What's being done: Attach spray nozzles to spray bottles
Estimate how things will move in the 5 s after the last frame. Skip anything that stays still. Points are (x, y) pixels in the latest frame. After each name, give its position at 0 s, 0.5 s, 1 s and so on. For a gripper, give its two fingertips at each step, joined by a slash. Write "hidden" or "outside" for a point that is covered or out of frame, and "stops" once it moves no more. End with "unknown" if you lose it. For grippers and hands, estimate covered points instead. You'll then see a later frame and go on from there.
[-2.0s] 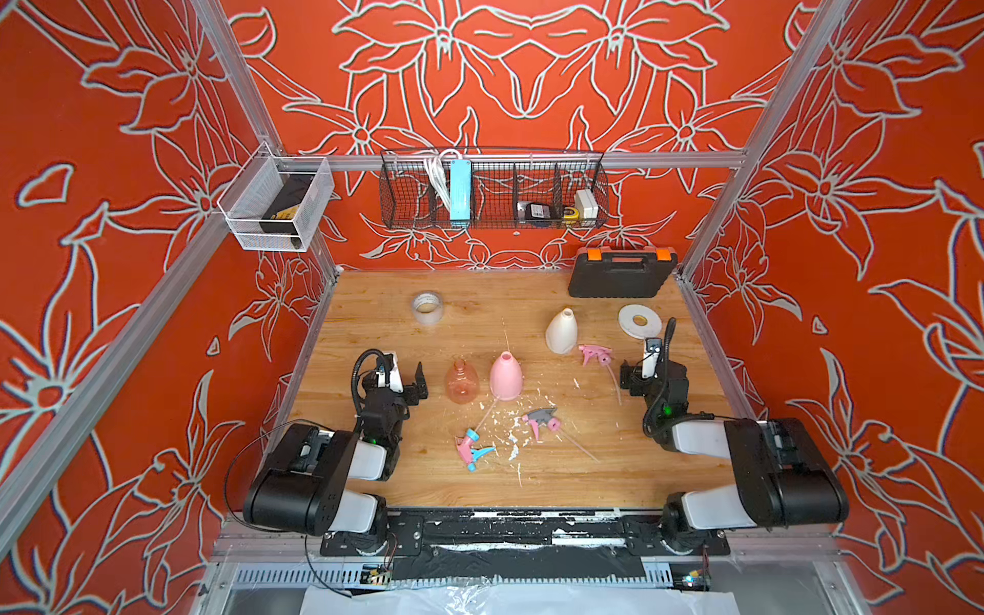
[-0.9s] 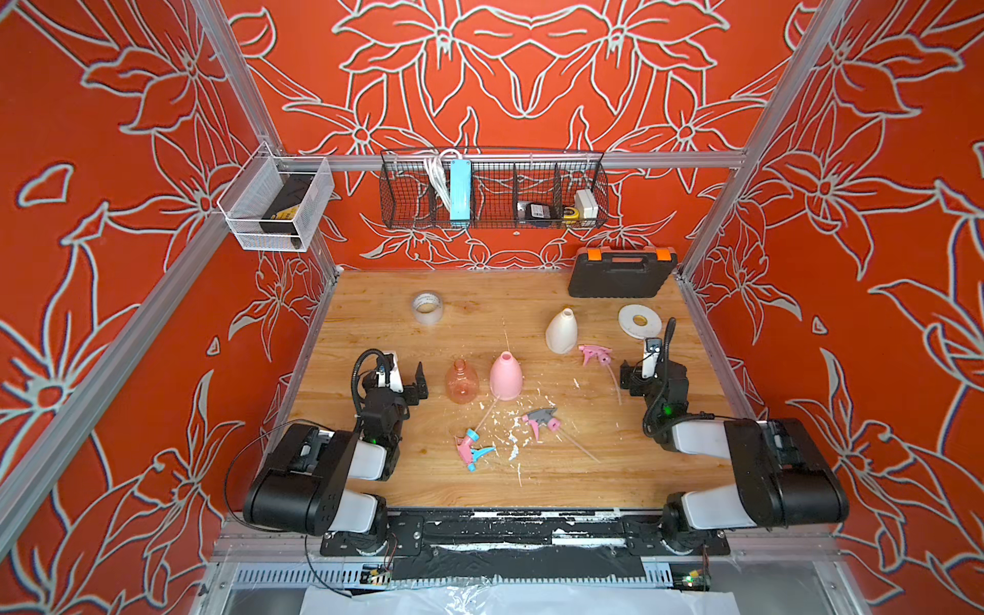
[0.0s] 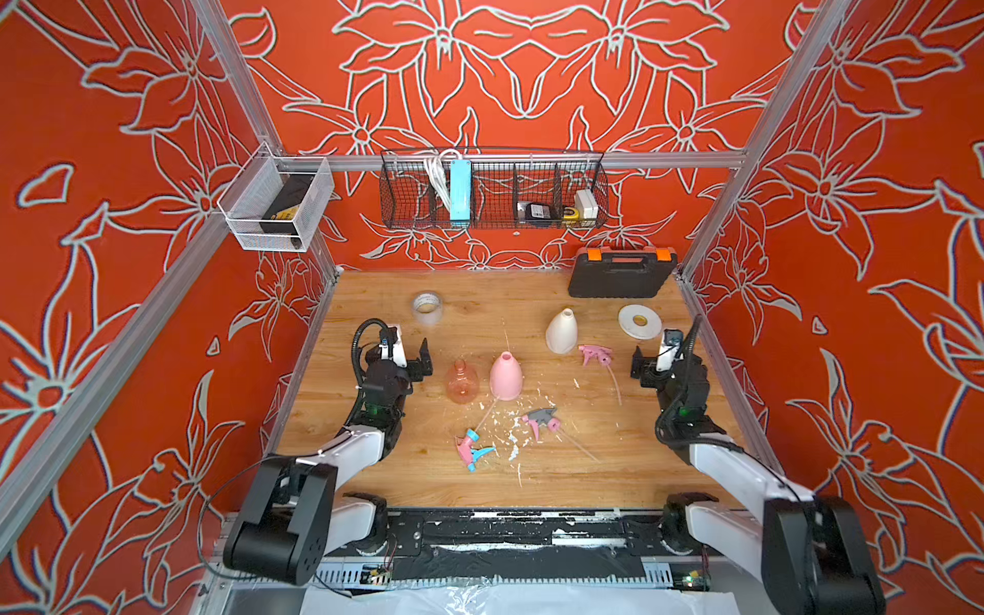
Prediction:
pink spray bottle: (506, 377) (506, 377) (506, 377) (506, 377) (505, 376) (499, 375) (497, 375) (501, 372) (521, 363) (547, 360) (580, 365)
left gripper: (386, 338)/(424, 338) (415, 346)/(455, 347) (406, 368)/(442, 367) (391, 380)/(426, 374) (391, 381)/(426, 375) (391, 381)/(426, 375) (391, 381)/(426, 375) (399, 381)/(433, 376) (422, 381)/(455, 379) (464, 379)/(495, 385) (530, 371)/(560, 392)
right gripper: (638, 344)/(675, 346) (657, 343)/(693, 343) (603, 365)/(636, 358) (536, 365)/(565, 354) (494, 359)/(519, 349) (485, 355)/(505, 349) (486, 355)/(501, 350) (495, 351)/(506, 347) (519, 339)/(530, 335) (548, 333)/(558, 329) (580, 335)/(590, 330)

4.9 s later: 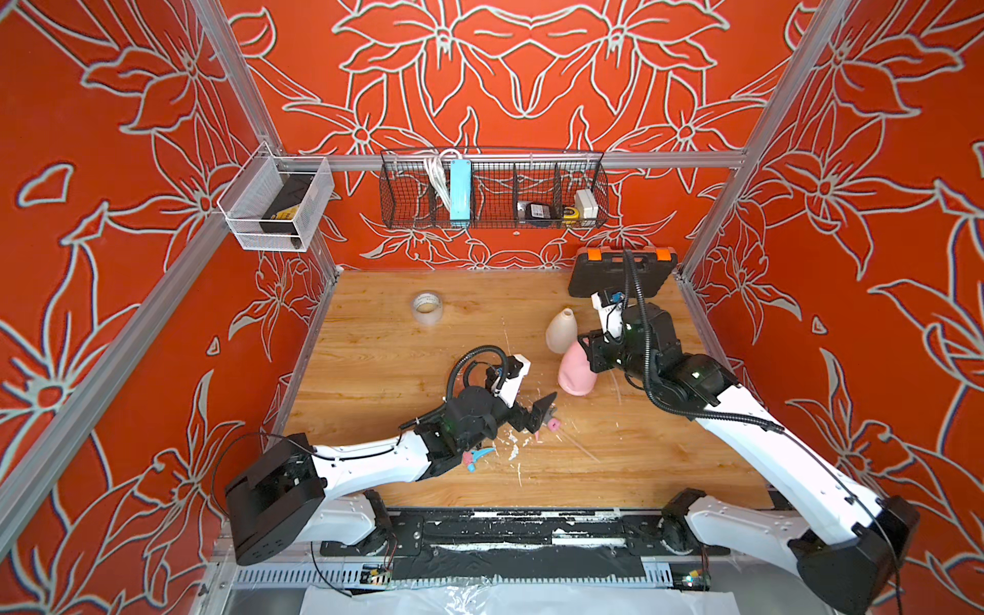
pink spray bottle: (578, 367) (585, 353) (588, 344) (583, 346) (582, 345) (580, 343) (578, 341) (576, 340) (570, 341) (557, 340) (550, 338)
left gripper: (526, 374)/(557, 394) (546, 362)/(574, 385) (561, 352)/(588, 378) (566, 347)/(597, 372) (566, 346)/(598, 372) (565, 345)/(596, 370) (562, 343)/(593, 367) (561, 342)/(590, 366) (555, 343)/(583, 369) (544, 343)/(571, 369) (538, 341)/(564, 367)
right gripper: (578, 338)/(589, 334) (586, 322)/(597, 317) (590, 311)/(601, 307) (586, 314)/(597, 309) (585, 314)/(595, 308) (583, 312)/(594, 307) (581, 311)/(593, 306) (579, 311)/(593, 304) (574, 315)/(595, 302) (587, 333)/(603, 318) (597, 349)/(608, 332)

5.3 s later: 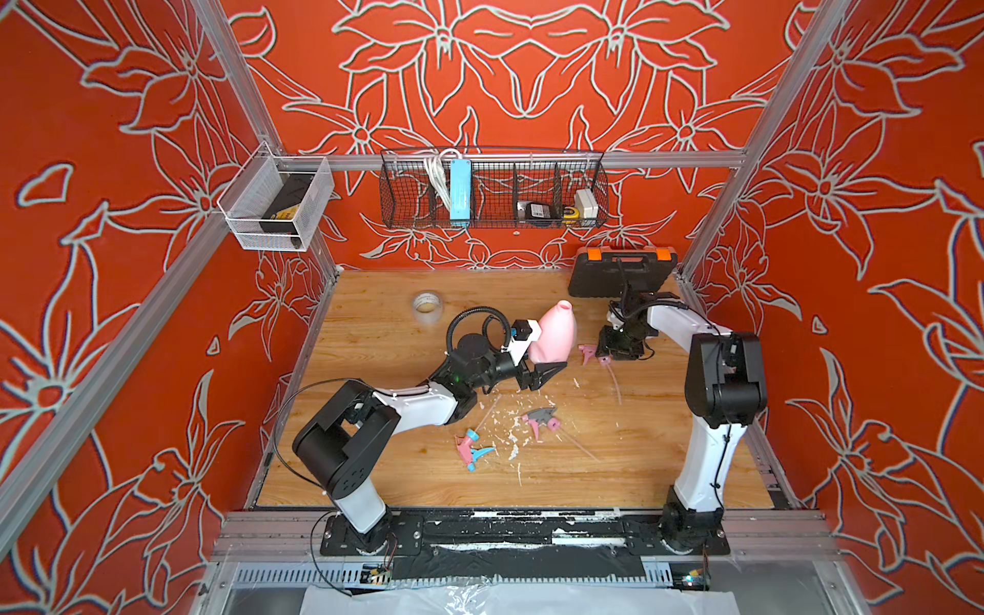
pink spray bottle: (553, 334) (553, 337) (553, 338) (553, 338) (539, 335) (527, 331) (520, 328) (512, 325) (513, 322) (518, 321) (531, 324)
grey and pink spray nozzle: (543, 421) (543, 421) (543, 421) (543, 421) (543, 421) (543, 421) (543, 421) (543, 421) (546, 420) (554, 392) (574, 312)
left gripper: (540, 337)/(567, 363) (540, 340)/(567, 366) (540, 341)/(565, 367) (540, 341)/(564, 367) (526, 337)/(552, 362) (514, 332)/(543, 357) (506, 330)/(536, 354) (498, 328)/(529, 351) (499, 325)/(530, 348) (504, 324)/(535, 347) (518, 326)/(547, 351)
right gripper: (598, 354)/(606, 338) (598, 355)/(604, 346) (599, 360)/(605, 349) (601, 363)/(607, 352) (575, 373)/(585, 359) (552, 395)/(562, 378) (544, 417)/(550, 398) (543, 423)/(547, 405) (545, 423)/(547, 407) (552, 395)/(553, 384) (572, 318)/(575, 308)

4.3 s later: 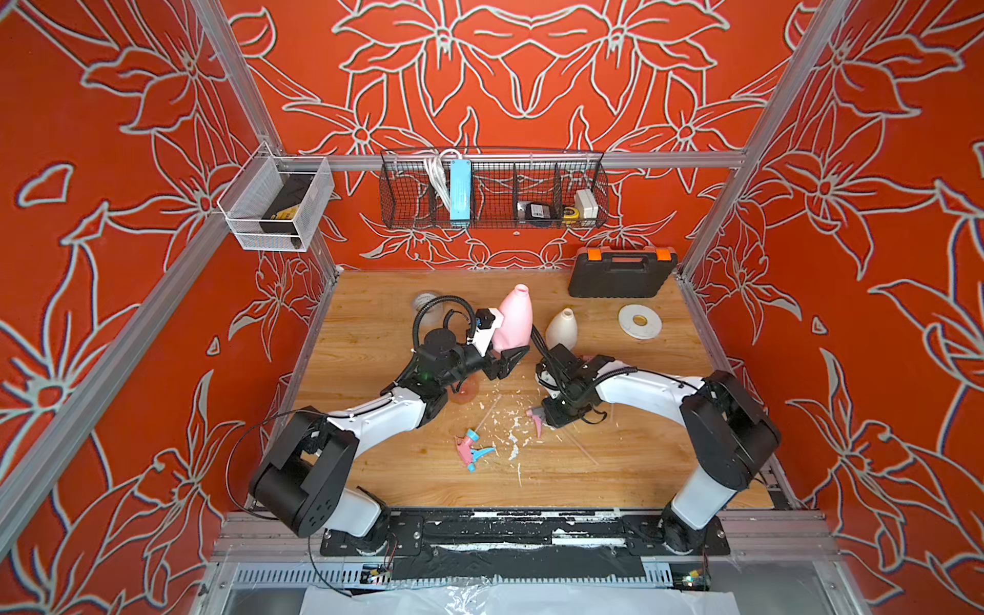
pink spray bottle: (514, 320) (527, 323) (540, 326) (550, 327) (553, 325) (552, 319) (547, 308) stops
grey and pink spray nozzle: (547, 418) (567, 339) (587, 259) (579, 209) (564, 211) (561, 225) (547, 246) (537, 256) (538, 257) (539, 256) (542, 249)
left gripper: (500, 323)/(530, 346) (514, 325)/(543, 350) (528, 328)/(556, 353) (537, 329)/(566, 354) (539, 327)/(568, 353) (538, 321)/(568, 347) (535, 310)/(564, 335) (529, 303)/(558, 325) (530, 309)/(558, 334) stops
right gripper: (546, 421)/(546, 409) (565, 344)/(568, 333) (585, 266)/(589, 257) (575, 217)/(583, 210) (559, 219)/(567, 211) (557, 233)/(565, 225) (548, 256)/(556, 247) (545, 270)/(553, 258) (543, 267)/(551, 257) (542, 263)/(550, 255) (543, 257)/(551, 250)

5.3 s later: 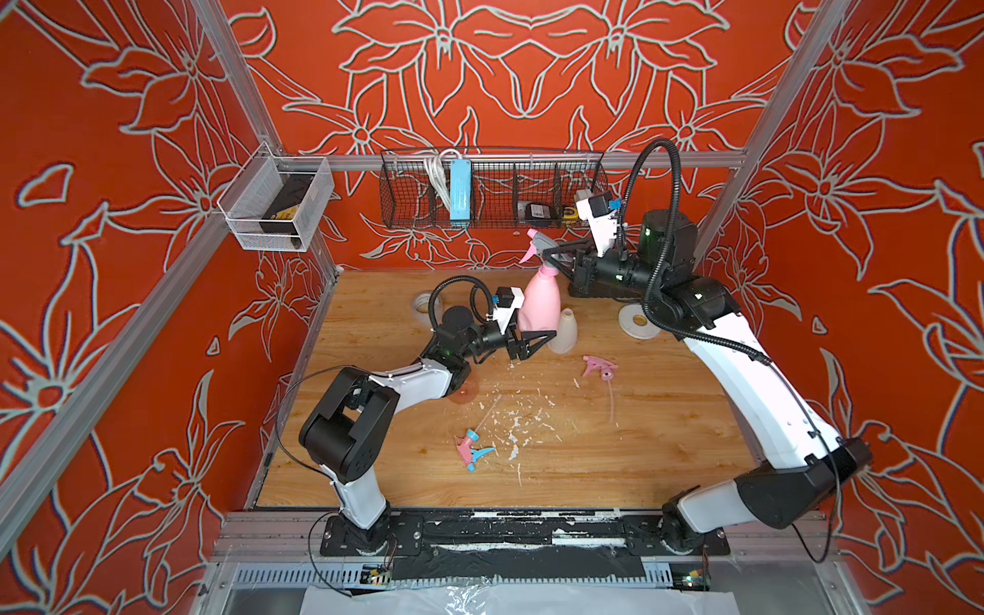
right gripper: (541, 255)/(549, 249) (538, 254)/(546, 248) (540, 258)/(548, 250) (541, 260)/(548, 253) (540, 260)/(547, 253) (540, 261)/(548, 253) (540, 263)/(548, 254) (538, 270)/(551, 258) (540, 278)/(556, 263) (542, 279)/(559, 265) (533, 284)/(553, 269)

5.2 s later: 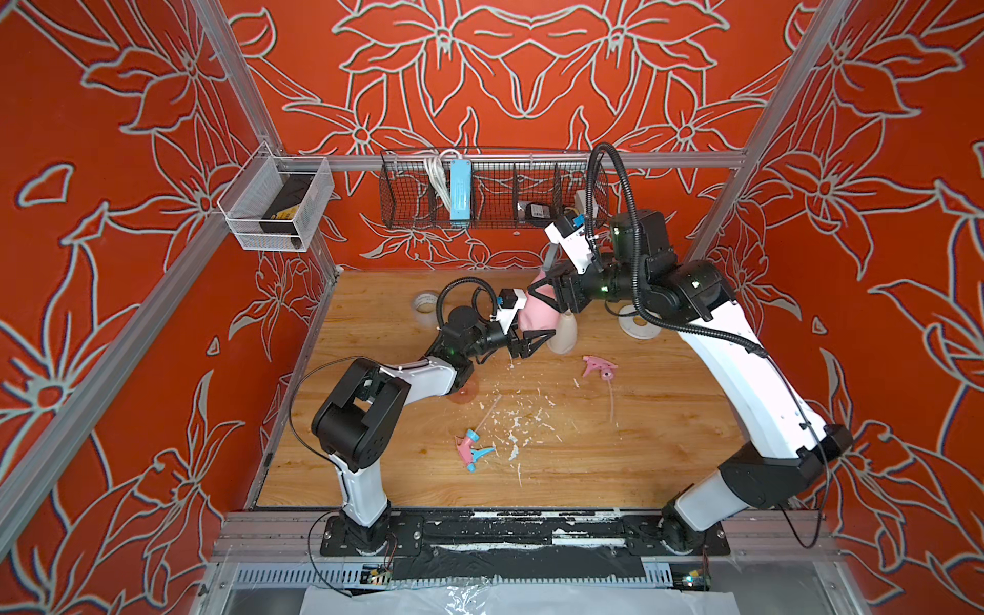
right gripper: (527, 289)/(549, 272) (512, 300)/(534, 280) (581, 249)/(575, 232) (547, 244)/(560, 234) (553, 266)/(563, 257) (521, 288)/(538, 271) (560, 263)/(569, 251) (543, 263)/(553, 254) (548, 278)/(559, 267) (538, 283)/(555, 270) (530, 278)/(549, 264)

